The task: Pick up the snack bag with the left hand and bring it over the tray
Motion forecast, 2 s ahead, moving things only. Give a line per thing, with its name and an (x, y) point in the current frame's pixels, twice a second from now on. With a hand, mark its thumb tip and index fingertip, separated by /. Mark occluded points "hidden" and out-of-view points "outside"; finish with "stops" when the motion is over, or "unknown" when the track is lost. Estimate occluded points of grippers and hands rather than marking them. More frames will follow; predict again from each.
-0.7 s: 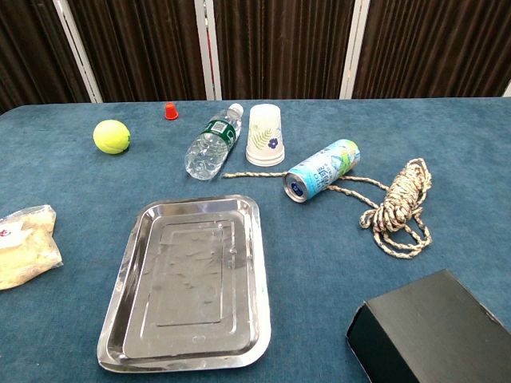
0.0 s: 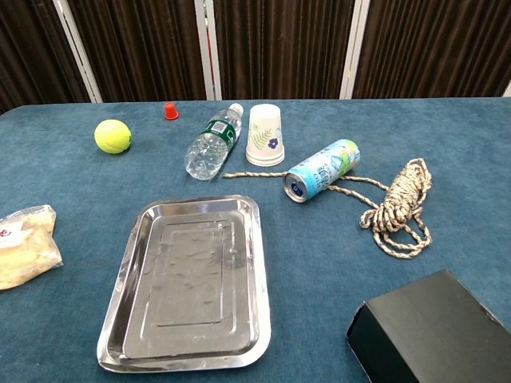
clear snack bag: (23, 247) (23, 247) (25, 241) (58, 178) (155, 215)
left robot hand: outside (0, 251)/(30, 197) (35, 255)/(34, 218) (73, 187)/(68, 142) (143, 204)/(167, 140)

